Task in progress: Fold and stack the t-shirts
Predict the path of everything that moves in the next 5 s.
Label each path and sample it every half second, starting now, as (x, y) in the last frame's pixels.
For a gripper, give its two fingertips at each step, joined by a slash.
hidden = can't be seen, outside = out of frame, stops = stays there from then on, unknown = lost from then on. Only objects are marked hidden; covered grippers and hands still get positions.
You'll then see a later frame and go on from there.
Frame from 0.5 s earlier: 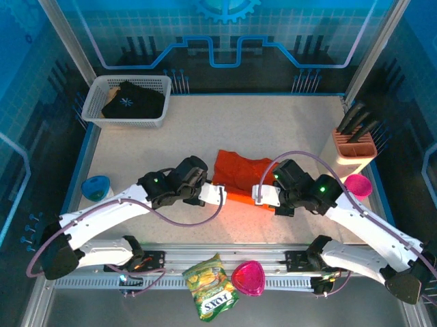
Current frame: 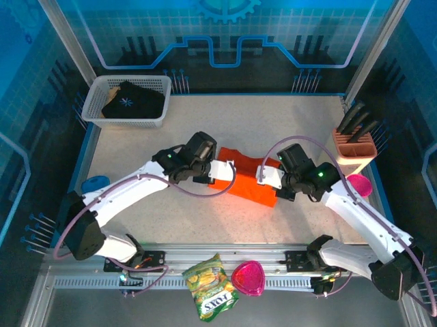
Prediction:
orange t-shirt: (246, 177) (248, 172) (250, 167) (252, 161) (253, 155) (253, 154) (253, 154) (253, 154) (253, 155) (249, 152) (238, 142)
robot's left gripper: (217, 167)/(217, 167) (223, 151)/(223, 152) (232, 138)/(232, 138) (238, 135)/(238, 135) (234, 113)/(241, 133) (194, 86)/(216, 100) (195, 134)/(213, 138) (215, 142)/(231, 143) (221, 147)/(233, 149) (227, 152)/(229, 152) (212, 145)/(212, 145)
robot's right gripper: (275, 184)/(275, 184) (275, 170)/(275, 170) (279, 156)/(279, 156) (278, 155)/(279, 155) (278, 147)/(290, 139) (292, 135)/(309, 137) (277, 168)/(290, 172) (271, 167)/(283, 172) (269, 172)/(281, 178) (271, 170)/(273, 171) (262, 154)/(262, 154)

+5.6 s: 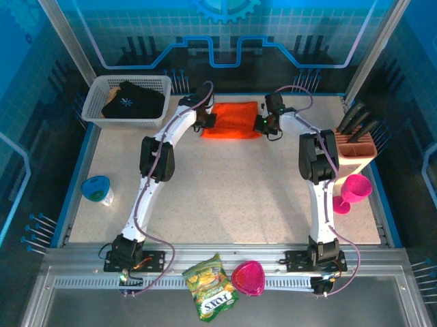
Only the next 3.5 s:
robot's left gripper: (207, 125)/(207, 125) (206, 119)/(210, 120) (195, 109)/(214, 113) (170, 77)/(196, 80) (131, 137)/(156, 133) (135, 163)/(159, 161) (139, 148)/(162, 147) (140, 151)/(163, 150)
robot's right gripper: (257, 130)/(257, 130) (256, 126)/(257, 126) (251, 122)/(269, 126) (269, 122)/(292, 123) (287, 159)/(312, 159) (286, 172)/(310, 168) (283, 160)/(306, 157) (285, 150)/(308, 148)

